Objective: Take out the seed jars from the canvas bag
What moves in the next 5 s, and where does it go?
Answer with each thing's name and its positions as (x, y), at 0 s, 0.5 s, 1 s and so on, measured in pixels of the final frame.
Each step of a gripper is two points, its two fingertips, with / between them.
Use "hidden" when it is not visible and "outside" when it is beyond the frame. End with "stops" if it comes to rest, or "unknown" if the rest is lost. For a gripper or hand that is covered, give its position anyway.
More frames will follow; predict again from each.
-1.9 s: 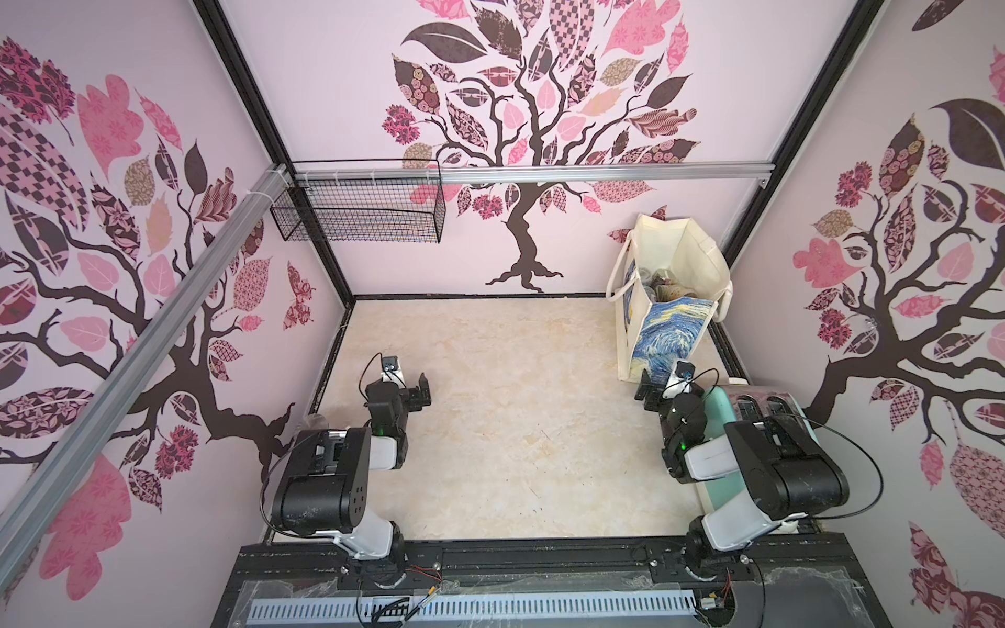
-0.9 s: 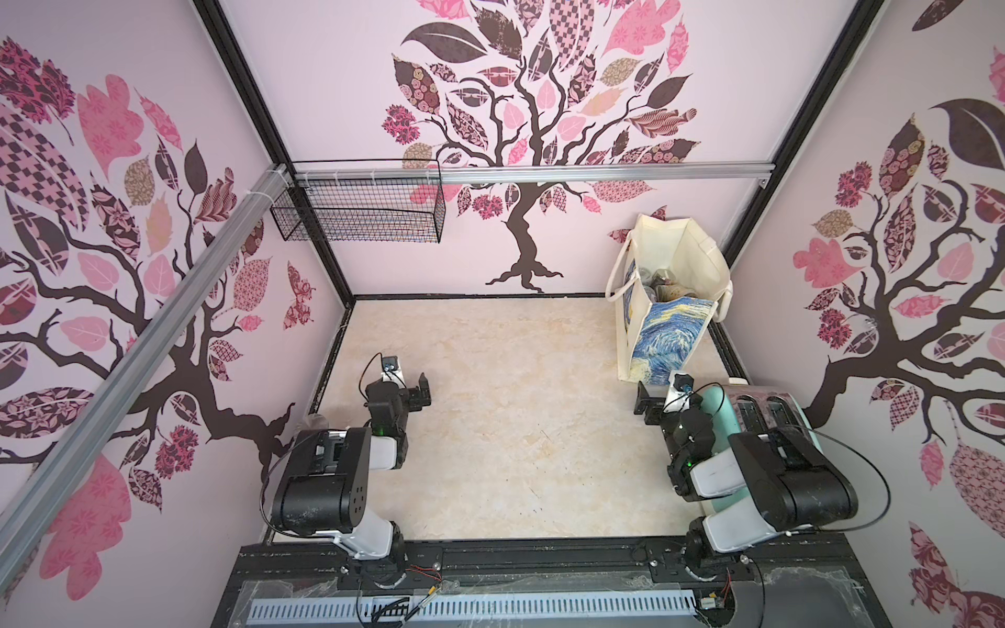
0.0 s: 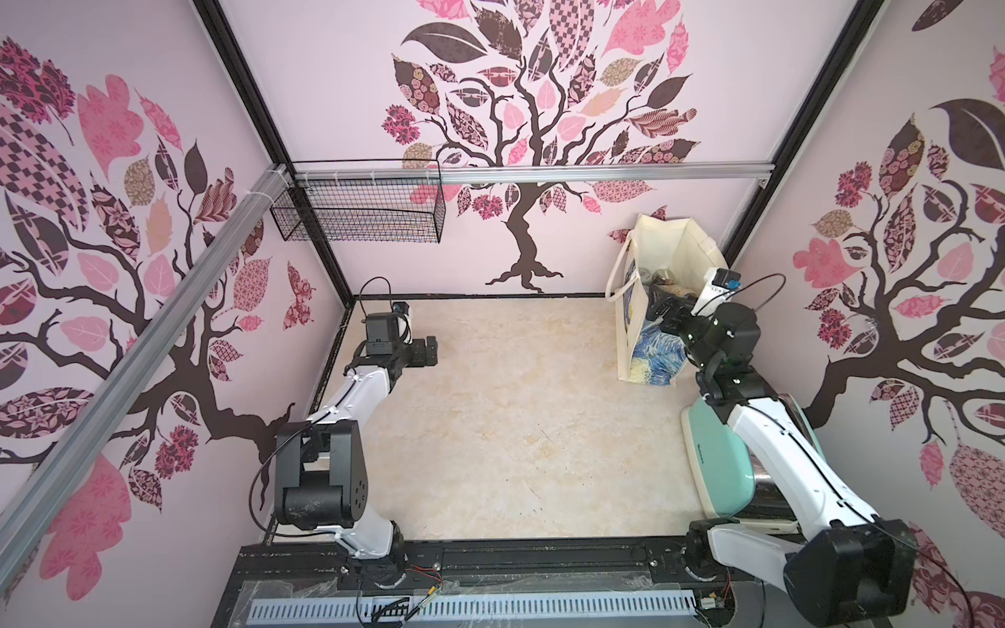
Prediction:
cream canvas bag with blue print: (669, 301) (669, 301) (669, 301) (666, 301) (652, 305) (559, 334) (534, 344) (529, 345) (529, 345) (526, 342) (522, 338)
robot's left gripper: (399, 345)/(436, 344) (360, 340)/(402, 339) (368, 369)/(410, 376) (371, 364)/(413, 370) (379, 358)/(419, 363) (380, 346)/(420, 352) (410, 306)/(444, 312) (434, 281)/(466, 291) (451, 282)/(480, 292) (468, 286)/(470, 287) (448, 293)/(450, 294)
robot's right gripper: (655, 288)/(692, 296) (630, 260)/(663, 264) (628, 259)/(650, 260) (626, 277)/(628, 277) (590, 293)/(592, 292) (520, 348)/(522, 346) (556, 356)/(570, 340) (590, 330)/(629, 325) (593, 333)/(623, 339) (597, 333)/(600, 333) (599, 310)/(599, 310)

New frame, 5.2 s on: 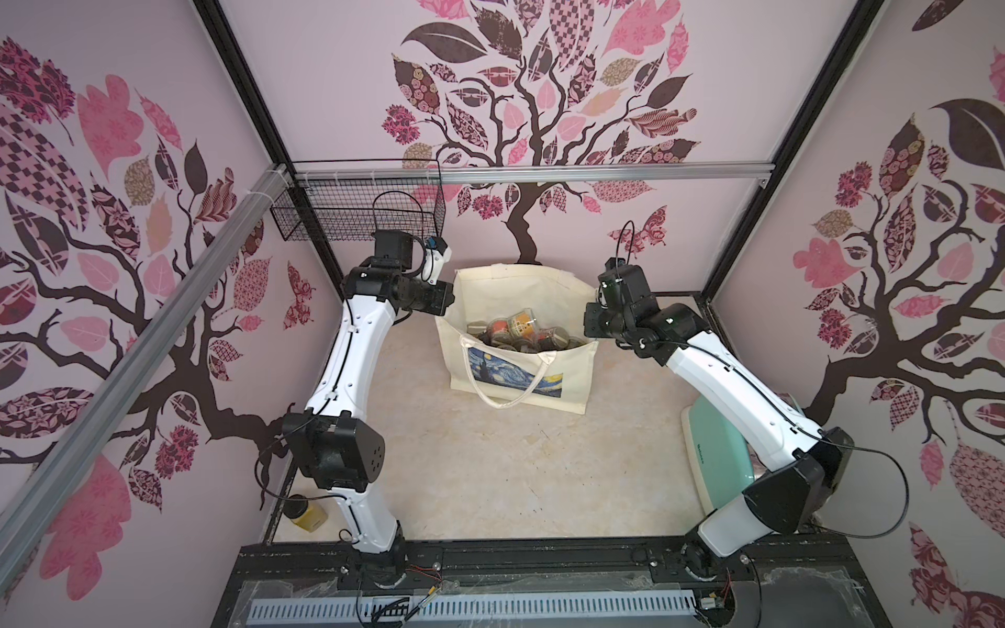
cream canvas bag with blue print: (520, 336) (520, 336) (520, 337) (518, 342) (516, 350) (513, 360) (515, 363) (518, 372) (518, 375) (518, 371) (517, 363)
seed jar with yellow-orange label: (525, 323) (525, 323) (525, 323) hidden (518, 328) (512, 336) (512, 339) hidden hidden hidden hidden
seed jar with purple-white label: hidden hidden hidden (532, 366) (529, 375) (529, 388) (529, 391) stops
robot's left gripper: (448, 298)/(450, 299) (437, 286)/(465, 291) (429, 324)/(460, 330) (423, 357)/(454, 365) (420, 380)/(450, 391) (432, 356)/(466, 367) (429, 372)/(464, 376) (428, 397)/(464, 406) stops
robot's right gripper: (595, 313)/(597, 313) (592, 304)/(619, 304) (585, 330)/(609, 329) (528, 316)/(547, 306) (516, 393)/(535, 382) (522, 424)/(540, 414) (515, 420)/(535, 410) (492, 371)/(524, 358) (486, 354)/(526, 343) (493, 343)/(531, 333) (494, 344)/(529, 333)

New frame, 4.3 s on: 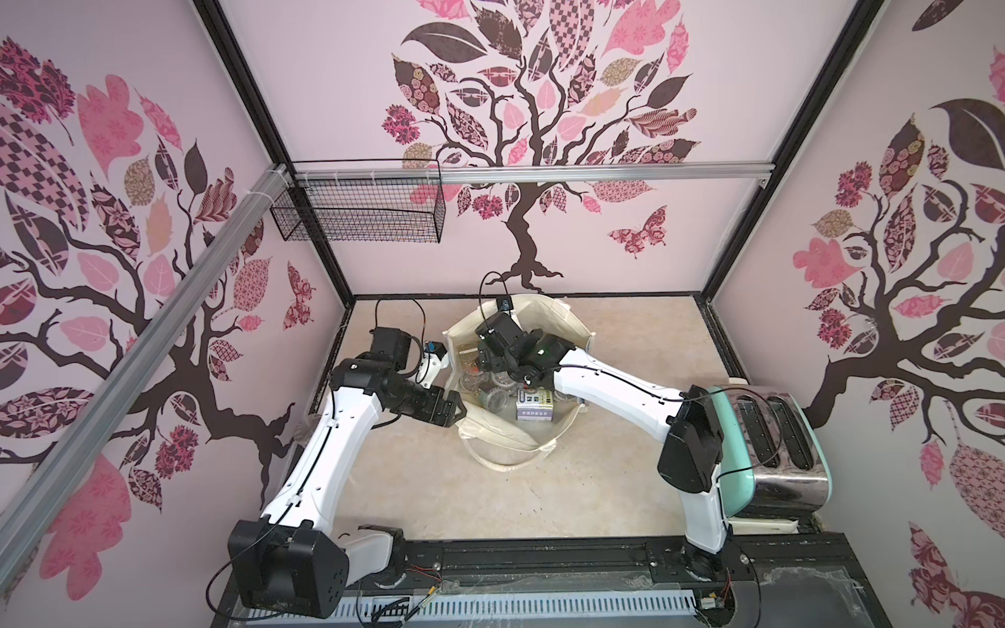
cream canvas bag with blue print: (518, 374) (517, 366) (517, 360) (517, 355) (517, 349) stops
seed jar with yellow-orange label: hidden hidden hidden hidden hidden hidden (518, 306) (480, 355) (466, 414) (454, 454) (443, 467)
seed jar with purple-white label: (534, 403) (534, 399) (534, 396) (534, 392) (534, 386) (533, 377) (532, 375) hidden (532, 375) stops
robot's left gripper: (430, 405)/(465, 414) (430, 402)/(465, 411) (430, 400)/(464, 409) (430, 400)/(464, 407) (429, 401)/(463, 409) (425, 395)/(460, 404) (415, 362)/(453, 373) (412, 354)/(450, 361) (380, 357)/(422, 357) (383, 358)/(424, 358) (400, 377)/(437, 379)
robot's right gripper: (488, 345)/(527, 336) (492, 343)/(529, 332) (499, 341)/(530, 332) (505, 339)/(532, 330) (505, 339)/(530, 330) (506, 325)/(533, 316) (512, 317)/(539, 305) (482, 379)/(500, 348) (469, 437)/(481, 402) (453, 479)/(460, 443) (451, 473)/(451, 446)

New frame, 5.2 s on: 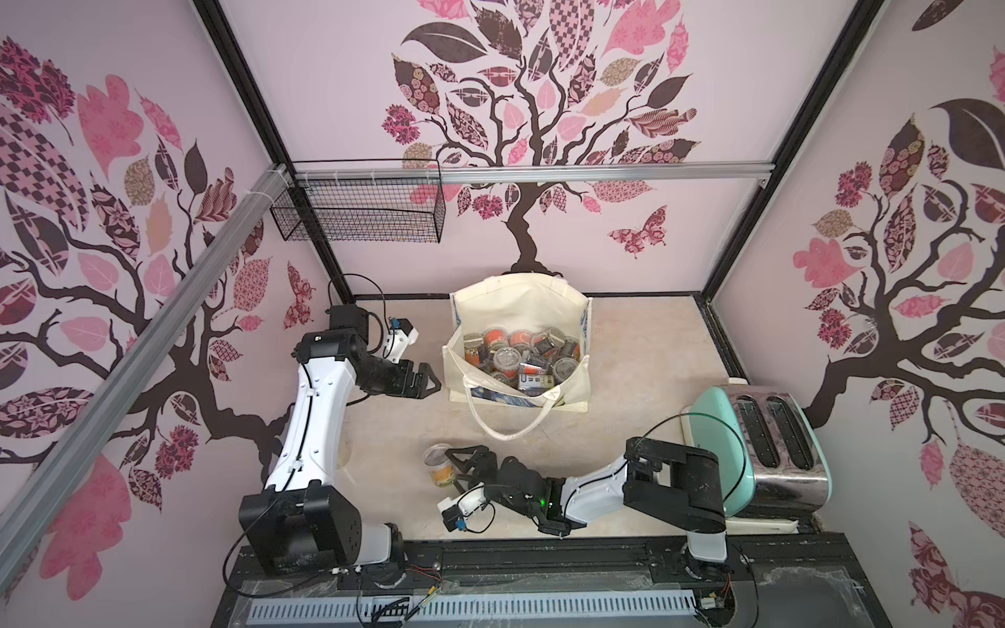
robot's left gripper: (403, 385)/(439, 388) (404, 389)/(439, 393) (402, 384)/(437, 389) (409, 362)/(443, 365) (426, 334)/(457, 338) (423, 312)/(457, 315) (422, 291)/(459, 299) (433, 287)/(466, 297) (446, 284)/(467, 293) (460, 288)/(461, 289) (459, 260)/(461, 260)
robot's right gripper: (449, 475)/(446, 454) (453, 478)/(446, 459) (455, 481)/(446, 460) (478, 494)/(467, 464) (476, 480)/(486, 432) (489, 440)/(510, 396) (489, 384)/(523, 350) (543, 343)/(580, 336) (569, 356)/(590, 354) (575, 340)/(577, 339) (584, 304)/(585, 303)

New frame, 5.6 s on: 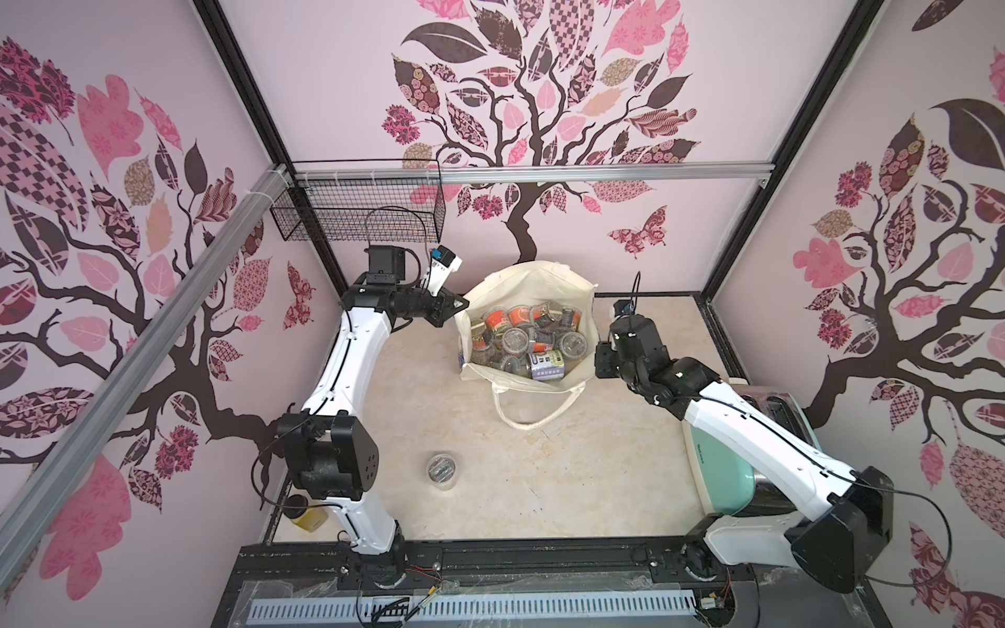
cream canvas bag with blue print: (528, 331) (531, 352) (531, 358) (531, 360) (531, 361) (531, 361) (531, 362) (530, 360) (525, 348) (517, 334) (513, 328)
seed jar with purple-white label: (545, 363) (546, 369) hidden hidden hidden hidden hidden hidden (535, 364) (522, 368) (514, 407)
robot's left gripper: (464, 302)/(466, 304) (465, 324)/(467, 325) (467, 335)/(469, 336) (467, 337)/(469, 338) (467, 338)/(469, 339) (467, 338)/(468, 339) (467, 338)/(468, 339) (465, 337)/(466, 337) (458, 326)/(459, 326) (448, 307)/(449, 307) (439, 295)/(441, 295)
robot's right gripper: (597, 348)/(613, 347) (570, 327)/(592, 323) (526, 380)/(561, 374) (525, 388)/(561, 382) (530, 375)/(567, 371) (530, 379)/(564, 374) (532, 378)/(563, 374) (532, 376)/(564, 374) (525, 357)/(556, 358) (512, 352)/(537, 350) (516, 429)/(534, 426)

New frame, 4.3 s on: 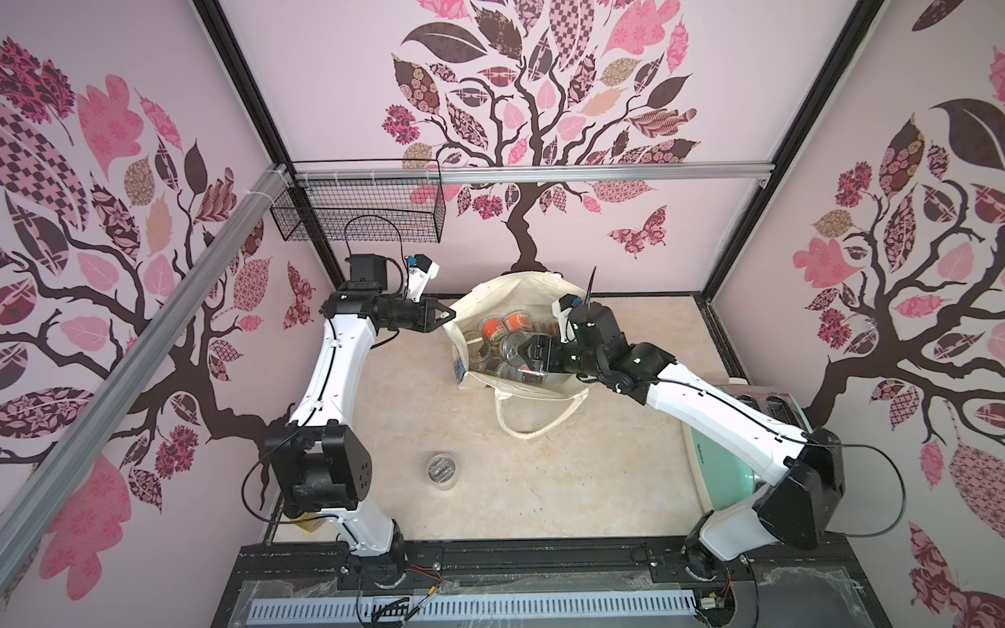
cream canvas bag with blue print: (520, 338) (512, 328) (514, 327) (517, 327) (517, 327) (515, 327) (516, 328) (518, 333) (522, 343) (526, 351) (529, 356)
seed jar with purple-white label: (532, 355) (506, 388) (527, 435) (548, 482) (551, 481) (554, 479) (561, 479) stops
robot's left gripper: (450, 314)/(452, 315) (441, 297)/(443, 297) (438, 294)/(440, 294) (437, 294)/(439, 294) (437, 293)/(439, 293) (436, 296)/(438, 296) (438, 301)/(440, 301) (451, 313)/(453, 313) (459, 330)/(461, 331) (464, 340)/(466, 340) (466, 348)/(468, 349)
robot's right gripper: (521, 349)/(549, 349) (507, 390)/(526, 386) (538, 475)/(559, 474) (543, 480)/(564, 480) (545, 477)/(567, 476) (547, 469)/(573, 465) (560, 465)/(588, 456) (553, 406)/(577, 390) (523, 361)/(557, 353) (521, 359)/(555, 366) (518, 379)/(552, 385)

